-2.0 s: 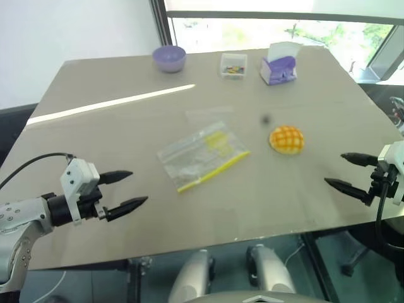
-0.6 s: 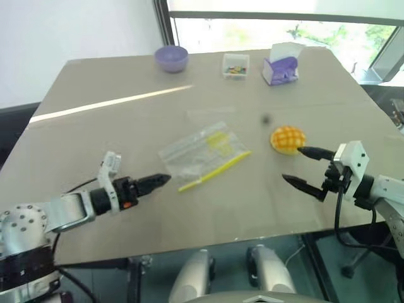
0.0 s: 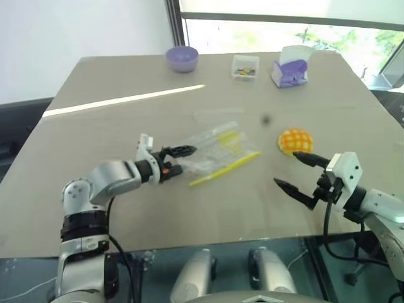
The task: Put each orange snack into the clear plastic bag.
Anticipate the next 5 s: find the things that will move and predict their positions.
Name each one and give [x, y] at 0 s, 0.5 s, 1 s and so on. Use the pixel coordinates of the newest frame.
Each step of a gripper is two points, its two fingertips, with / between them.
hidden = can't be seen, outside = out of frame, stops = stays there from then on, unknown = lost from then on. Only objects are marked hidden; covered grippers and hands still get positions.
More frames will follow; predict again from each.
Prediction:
clear zip bag with yellow seal: [215, 152] [226, 146] [226, 131] [219, 125] [218, 123] [219, 129] [218, 128] [216, 128] [215, 129] [227, 131] [222, 129]
round orange bun: [295, 142] [292, 141] [292, 141] [294, 141] [293, 141] [287, 140] [284, 139] [283, 139] [283, 139] [283, 139] [287, 140]
left gripper: [188, 166]/[197, 149] [205, 157]/[207, 155] [205, 129]/[207, 127] [201, 119]/[202, 117] [199, 119]/[201, 117] [163, 127]/[174, 131] [185, 135]/[194, 148] [195, 137]/[202, 147] [198, 141]/[201, 144] [195, 133]/[198, 135] [196, 130]/[198, 133]
right gripper: [292, 153]/[273, 179] [280, 155]/[262, 182] [268, 138]/[251, 162] [254, 126]/[248, 148] [252, 135]/[251, 138] [254, 122]/[253, 125] [252, 116]/[251, 119] [245, 117]/[244, 120] [240, 120]/[239, 122] [256, 129]/[254, 132] [247, 129]/[245, 131]

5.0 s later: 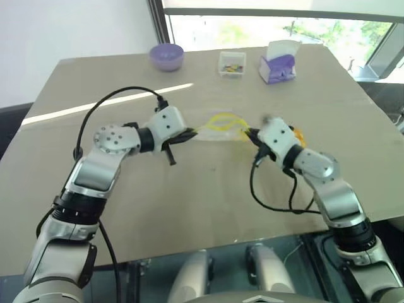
clear zip bag with yellow seal: [222, 129] [227, 135] [224, 133] [222, 131] [221, 134] [219, 137] [218, 137] [218, 134] [221, 128] [220, 125] [220, 123]
left gripper: [196, 130]/[198, 133] [194, 132]/[196, 134] [196, 131]/[199, 134] [197, 129]/[199, 133] [199, 134]/[201, 138] [201, 141]/[203, 144] [201, 141]/[203, 144] [203, 142]/[205, 145] [196, 137]/[198, 140] [194, 132]/[196, 135] [192, 129]/[194, 131]
right gripper: [247, 129]/[245, 131] [274, 134]/[265, 146] [227, 124]/[225, 128] [225, 131]/[223, 134] [228, 138]/[225, 142] [231, 147]/[228, 150] [242, 136]/[229, 154] [248, 128]/[230, 150] [254, 121]/[238, 142] [275, 127]/[265, 144] [285, 134]/[280, 143]

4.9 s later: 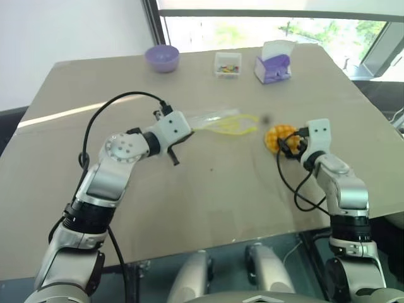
clear zip bag with yellow seal: [220, 122] [220, 123] [221, 123] [221, 123] [214, 124] [213, 134] [213, 132] [222, 134] [221, 134] [221, 132] [224, 123]
round orange bun: [282, 139] [281, 138] [273, 133] [250, 133] [239, 139] [234, 138] [228, 133] [229, 137] [224, 136] [226, 135] [233, 127]
left gripper: [193, 129]/[194, 132] [191, 127]/[193, 130] [192, 125]/[195, 127] [195, 124]/[198, 126] [206, 140]/[207, 143] [210, 145]/[211, 148] [212, 141]/[213, 144] [204, 131]/[207, 134] [200, 126]/[203, 128] [200, 124]/[203, 127] [202, 116]/[205, 119]
right gripper: [286, 133]/[280, 144] [283, 137]/[280, 139] [275, 134]/[272, 131] [253, 134]/[250, 130] [241, 139]/[238, 134] [239, 140]/[236, 138] [230, 135]/[227, 130] [250, 129]/[244, 130] [273, 130]/[258, 153] [258, 133]/[247, 152] [262, 124]/[260, 128]

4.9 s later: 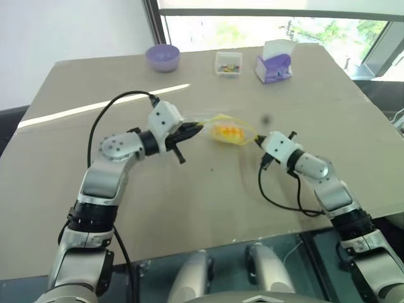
clear zip bag with yellow seal: [221, 130] [238, 97] [239, 118] [231, 143] [229, 145] stops
round orange bun: [228, 134] [252, 98] [252, 118] [245, 144] [244, 146] stops
left gripper: [200, 123]/[204, 126] [208, 89]/[211, 92] [213, 118]/[215, 120] [214, 145]/[215, 148] [212, 146]/[213, 149] [210, 144]/[211, 147] stops
right gripper: [257, 136]/[254, 140] [282, 77]/[280, 82] [281, 112]/[279, 120] [254, 141]/[250, 153] [227, 135]/[223, 148] [215, 138]/[213, 151] [213, 141]/[212, 150] [214, 141]/[213, 146] [215, 140]/[214, 145] [215, 141]/[214, 145] [223, 143]/[222, 147]

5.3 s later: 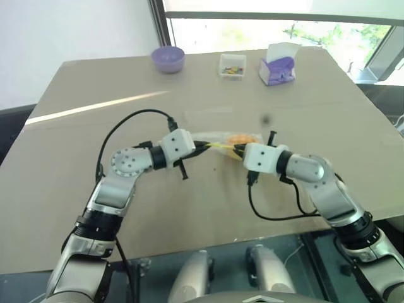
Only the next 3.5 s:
clear zip bag with yellow seal: [230, 145] [234, 145] [233, 145] [231, 144] [228, 143] [233, 136] [239, 128] [237, 138]
round orange bun: [242, 147] [244, 146] [244, 146] [243, 146] [241, 146] [245, 138] [249, 129] [251, 136]
left gripper: [210, 143]/[211, 146] [208, 145]/[209, 148] [208, 145]/[209, 148] [206, 144]/[207, 148] [203, 141]/[205, 144] [206, 132]/[208, 135] [209, 123]/[210, 126] [210, 150]/[211, 156]
right gripper: [234, 145]/[233, 150] [259, 151]/[258, 155] [266, 150]/[265, 156] [267, 150]/[263, 161] [261, 153]/[254, 167] [268, 141]/[264, 150] [275, 128]/[273, 134] [275, 152]/[273, 158]

